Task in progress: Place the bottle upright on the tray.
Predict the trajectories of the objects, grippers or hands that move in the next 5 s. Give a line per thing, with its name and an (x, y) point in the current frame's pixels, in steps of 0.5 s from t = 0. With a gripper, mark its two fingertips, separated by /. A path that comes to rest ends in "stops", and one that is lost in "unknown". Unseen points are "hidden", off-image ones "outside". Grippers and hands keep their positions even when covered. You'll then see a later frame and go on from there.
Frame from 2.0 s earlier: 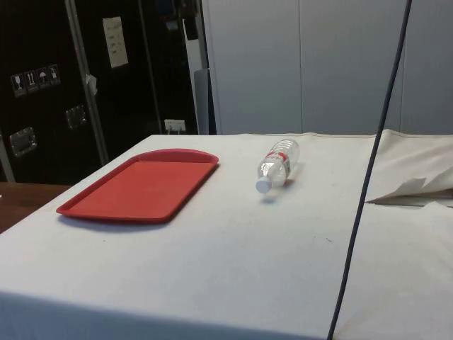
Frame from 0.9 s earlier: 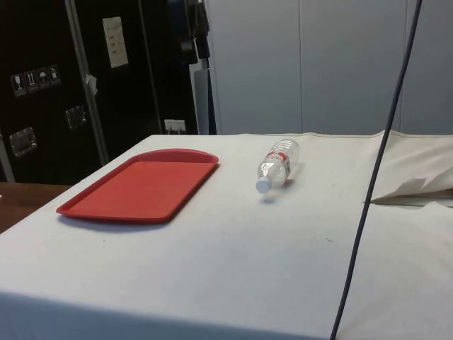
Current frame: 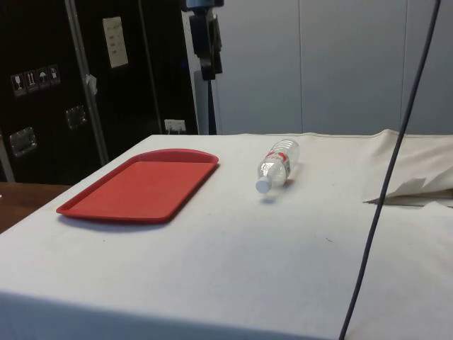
black two-finger gripper: (209, 79)/(217, 73) (219, 86)/(224, 79) (229, 90)/(230, 93) (239, 94)/(241, 101) (246, 100)/(251, 107) (249, 106)/(257, 113) (252, 112)/(262, 121) (256, 117)/(268, 126) (258, 119)/(272, 129) (259, 121)/(275, 131) (260, 123)/(278, 133)

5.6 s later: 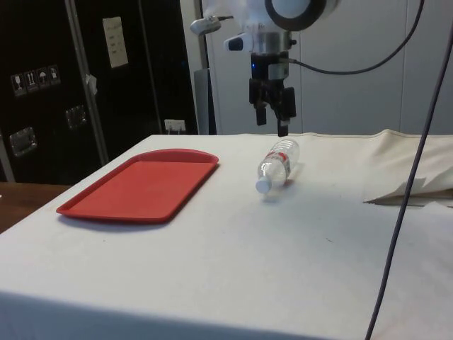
black two-finger gripper: (262, 125)/(282, 136) (262, 125)/(286, 137) (263, 126)/(289, 137) (264, 126)/(293, 136) (266, 124)/(296, 134) (266, 124)/(299, 132) (267, 126)/(302, 132) (266, 130)/(302, 134) (264, 133)/(302, 136) (263, 137)/(301, 138) (261, 138)/(300, 139)

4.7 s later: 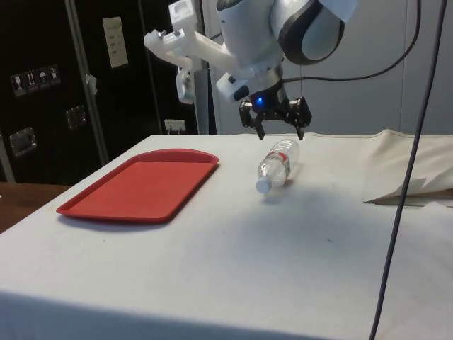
black two-finger gripper: (262, 139)/(301, 139) (261, 138)/(300, 138) (260, 138)/(299, 139) (258, 141)/(297, 144) (257, 145)/(296, 148) (256, 147)/(295, 151) (256, 152)/(295, 156) (257, 157)/(296, 162) (258, 161)/(296, 166) stops

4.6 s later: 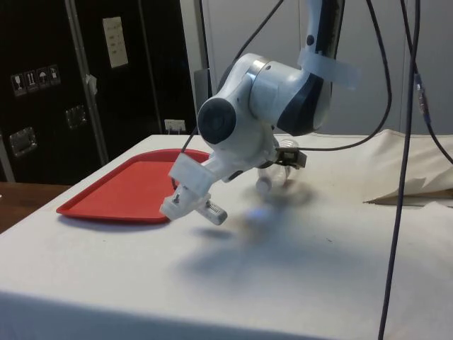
clear plastic water bottle: (278, 164) (278, 164) (278, 164) (278, 164) (278, 164) (278, 164) (278, 164) (280, 162) (279, 158) (277, 150) (273, 141)
black two-finger gripper: (259, 163)/(298, 169) (258, 163)/(297, 168) (258, 164)/(296, 169) (258, 165)/(296, 171) (258, 166)/(295, 171) (258, 165)/(294, 170) (259, 165)/(294, 170) (266, 165)/(293, 170) (269, 162)/(291, 167) (267, 153)/(288, 158) (263, 144)/(285, 149)

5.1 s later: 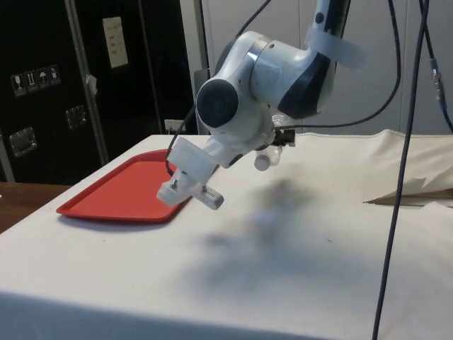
clear plastic water bottle: (273, 140) (268, 137) (263, 135) (260, 129) (257, 122) (255, 116) (252, 110) (249, 106) (245, 106) (242, 107) (239, 108)
black two-finger gripper: (263, 142)/(285, 147) (257, 140)/(279, 143) (251, 138)/(273, 142) (247, 132)/(270, 135) (244, 125)/(267, 128) (241, 118)/(264, 122) (239, 111)/(260, 115) (235, 110)/(257, 113) (231, 111)/(253, 115) (227, 113)/(248, 117) (224, 112)/(245, 116)

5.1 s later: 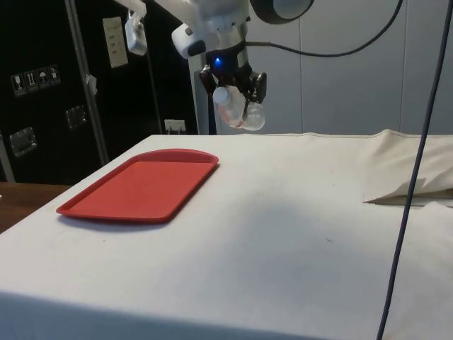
clear plastic water bottle: (239, 108) (236, 108) (234, 108) (230, 108) (228, 108) (226, 108) (223, 108) (220, 107) (217, 105) (210, 103) (197, 105)
black two-finger gripper: (223, 112)/(244, 116) (220, 111)/(241, 115) (217, 110)/(237, 114) (213, 110)/(233, 114) (211, 110)/(230, 115) (209, 109)/(227, 114) (207, 108)/(225, 113) (205, 106)/(222, 111) (202, 104)/(218, 109) (196, 102)/(211, 106) (184, 103)/(198, 107)

